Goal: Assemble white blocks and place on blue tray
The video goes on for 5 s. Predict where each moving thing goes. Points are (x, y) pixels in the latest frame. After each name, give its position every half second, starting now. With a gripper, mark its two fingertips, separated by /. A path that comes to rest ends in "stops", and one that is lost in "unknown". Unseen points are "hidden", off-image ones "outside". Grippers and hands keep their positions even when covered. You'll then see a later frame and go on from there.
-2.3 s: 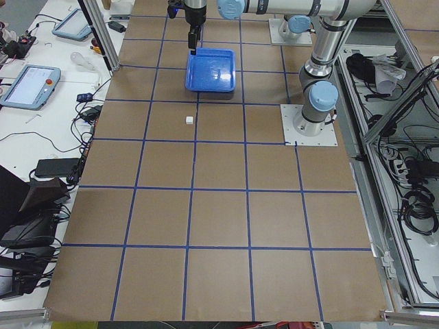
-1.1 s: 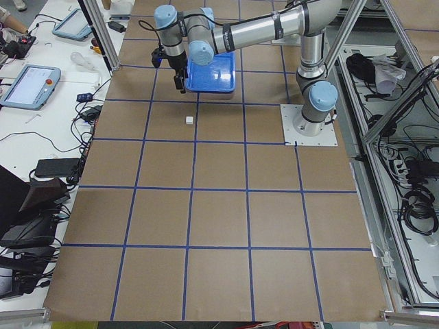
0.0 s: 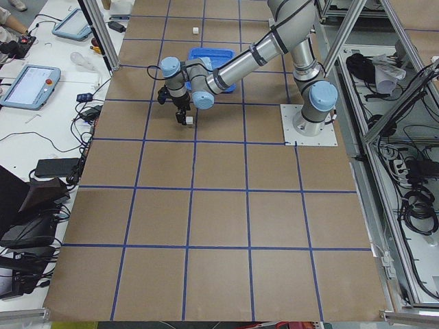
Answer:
small white block: (189, 120) (189, 120) (188, 115) (187, 106) (194, 95) (202, 85) (211, 74) (213, 72) (213, 73) (209, 74) (206, 74)
robot's left gripper: (186, 124)/(189, 111) (189, 125)/(191, 115) (189, 123)/(190, 117) (187, 109)/(188, 104) (196, 79)/(197, 73) (208, 69)/(208, 64) (213, 71)/(213, 66) (214, 73)/(214, 68) (213, 75)/(213, 67) (204, 73)/(204, 62) (207, 78)/(207, 67)
robot's right gripper: outside outside (204, 3)/(192, 1) (203, 15)/(190, 15) (204, 23)/(191, 24) (205, 25)/(191, 27) (204, 27)/(192, 28) (203, 28)/(193, 30) (201, 30)/(196, 31) stops

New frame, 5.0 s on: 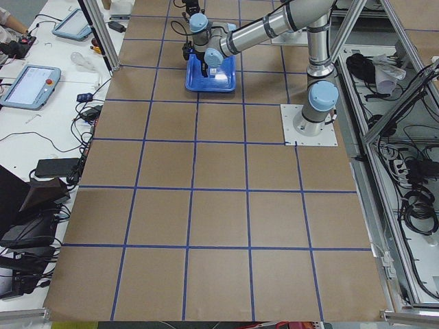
robot's left gripper: (207, 78)/(207, 66) (210, 76)/(210, 75) stops
robot's right gripper: (200, 30)/(195, 31) (206, 44)/(200, 45) (209, 58)/(203, 58) (214, 64)/(209, 64) (217, 64)/(211, 64) (219, 65)/(213, 65) (220, 67)/(214, 67) stops

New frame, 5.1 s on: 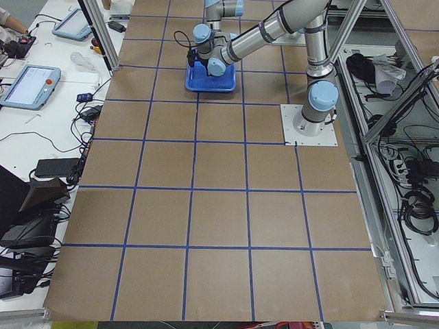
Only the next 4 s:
robot's left gripper: (211, 74)/(211, 74) (212, 75)/(212, 75) (213, 74)/(213, 74) (213, 74)/(213, 73) (212, 73)/(212, 73) (203, 69)/(203, 69) (196, 64)/(196, 64) (198, 53)/(199, 51) (200, 52)/(202, 41)
robot's right gripper: (223, 66)/(211, 66) (222, 61)/(208, 60) (220, 54)/(208, 51) (212, 39)/(205, 35) (203, 16)/(202, 10) (209, 0)/outside outside stops

